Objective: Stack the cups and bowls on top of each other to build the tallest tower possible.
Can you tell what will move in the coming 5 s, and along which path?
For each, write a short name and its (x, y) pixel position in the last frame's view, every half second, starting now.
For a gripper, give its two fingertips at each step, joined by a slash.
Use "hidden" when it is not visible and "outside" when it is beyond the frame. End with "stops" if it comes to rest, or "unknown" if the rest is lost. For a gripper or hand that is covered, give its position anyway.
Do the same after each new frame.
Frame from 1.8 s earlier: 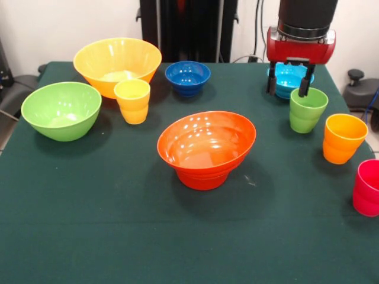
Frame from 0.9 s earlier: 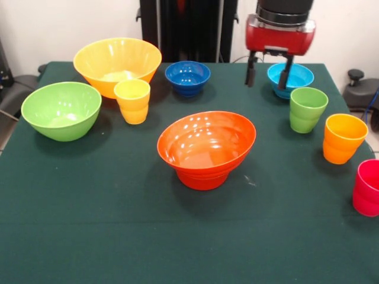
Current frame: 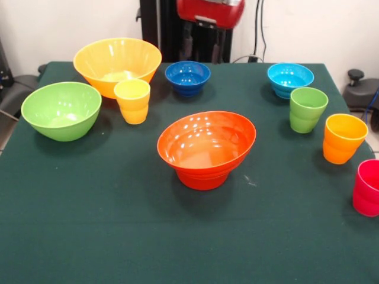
gripper: (213, 62)/(191, 57) (192, 51)/(170, 45) (174, 44)/(152, 37) (188, 34)/(166, 28) (189, 49)/(167, 43) (188, 59)/(167, 53) (176, 68)/(155, 62) (155, 86)/(135, 80) (152, 104)/(132, 98) (157, 111)/(136, 107) (157, 113)/(136, 109)

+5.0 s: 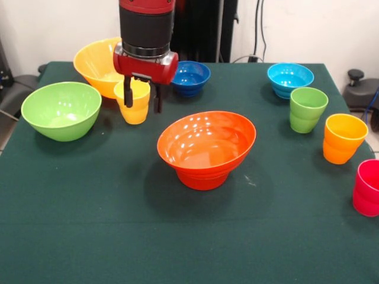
gripper: (155, 112)/(135, 108) (141, 102)/(120, 96) (132, 86)/(112, 80) (135, 81)/(115, 75) (140, 79)/(120, 73) (148, 83)/(128, 78) (156, 87)/(137, 82) (165, 89)/(147, 85) (165, 90)/(147, 86) (163, 90)/(146, 86) (161, 92)/(144, 87)

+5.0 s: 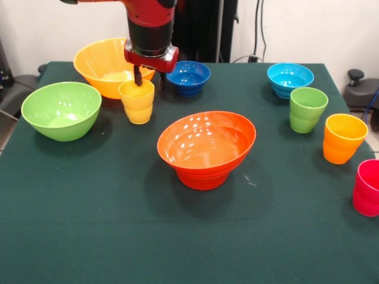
yellow cup: (137, 102) (137, 102) (130, 103) (123, 104) (113, 91) (107, 66) (106, 44) (113, 39) (120, 48) (122, 80) (130, 91)
gripper: (161, 91)/(144, 87) (157, 100)/(140, 96) (151, 117)/(140, 114) (142, 115)/(142, 115) (132, 105)/(132, 105) (125, 81)/(125, 81) (125, 59)/(125, 59) (135, 53)/(135, 53) (141, 64)/(141, 64) (144, 95)/(144, 95) (153, 106)/(153, 106)

